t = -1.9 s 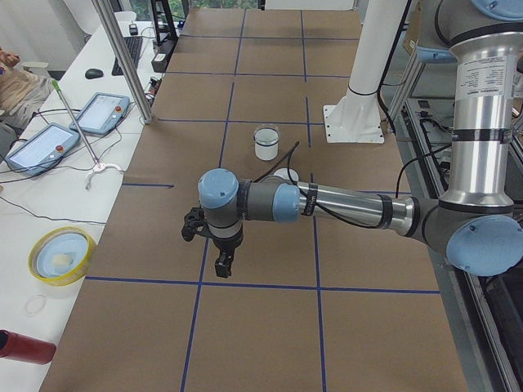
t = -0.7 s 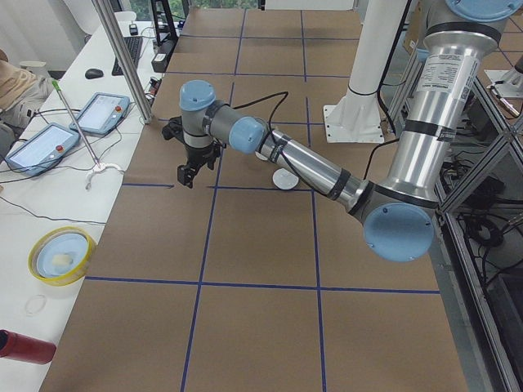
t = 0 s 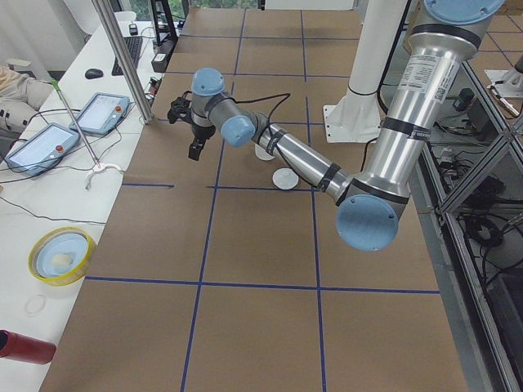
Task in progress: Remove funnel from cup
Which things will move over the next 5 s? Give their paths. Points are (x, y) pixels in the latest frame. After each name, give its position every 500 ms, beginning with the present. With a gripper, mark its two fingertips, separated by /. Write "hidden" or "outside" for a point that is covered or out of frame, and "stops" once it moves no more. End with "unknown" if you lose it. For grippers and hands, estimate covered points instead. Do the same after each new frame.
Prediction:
clear glass funnel: hidden (266, 135) (266, 135) (266, 135) (266, 134) (266, 128) (266, 122) (235, 129) (202, 137) (183, 151) (183, 164)
black robot gripper: (192, 158)/(196, 160) (229, 140)/(232, 139) (248, 132)/(250, 130) (256, 130)/(258, 128) (262, 128)/(265, 126) (264, 120)/(266, 118) (265, 112)/(267, 110) (231, 118)/(234, 116) (194, 125)/(197, 123) (174, 139)/(177, 136) (180, 152)/(183, 150)

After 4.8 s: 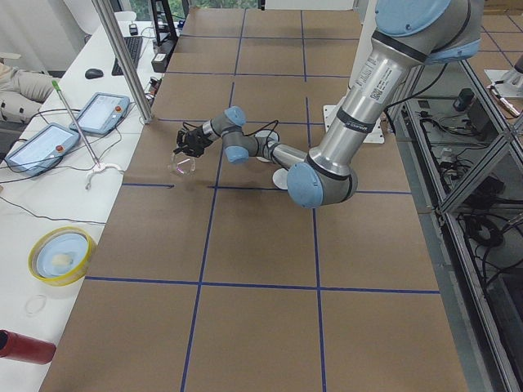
black robot gripper: (173, 153)/(177, 150) (192, 152)/(196, 150) (210, 150)/(216, 150) (233, 153)/(239, 153) (267, 166)/(271, 165) (281, 174)/(284, 172) (291, 180)/(294, 177) (290, 177)/(293, 174) (288, 177)/(290, 175) stops

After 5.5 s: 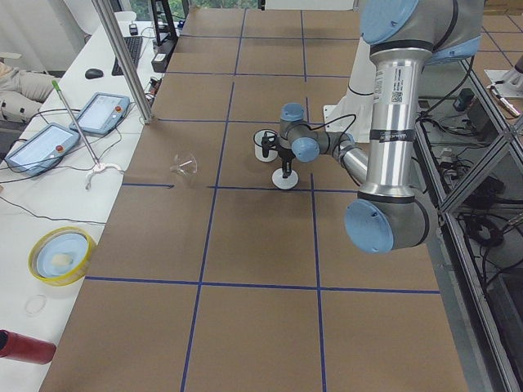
round white lid: (285, 178) (271, 159) (258, 142) (259, 137) (261, 133) (263, 134) (265, 135) stops
black robot gripper: (285, 178)/(288, 176) (271, 159)/(274, 156) (258, 140)/(261, 137) (260, 136)/(262, 132) (261, 131)/(264, 128) (263, 132)/(265, 129) (265, 133)/(268, 130) (268, 135)/(270, 131) (269, 136)/(271, 133) (268, 134)/(271, 131) (245, 155)/(248, 152)

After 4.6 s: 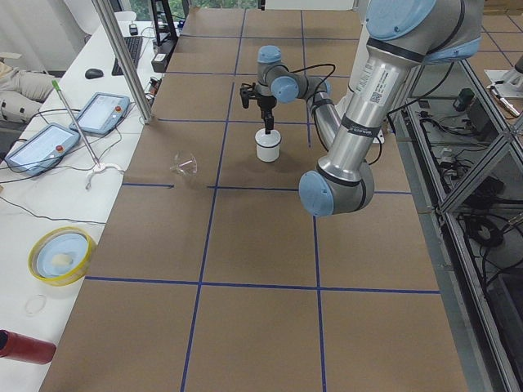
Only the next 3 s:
black robot gripper: (268, 134)/(270, 131) (243, 157)/(245, 154) (239, 217)/(242, 214) (238, 281)/(241, 278) (237, 316)/(240, 313) (237, 309)/(239, 306) (236, 302)/(238, 300)

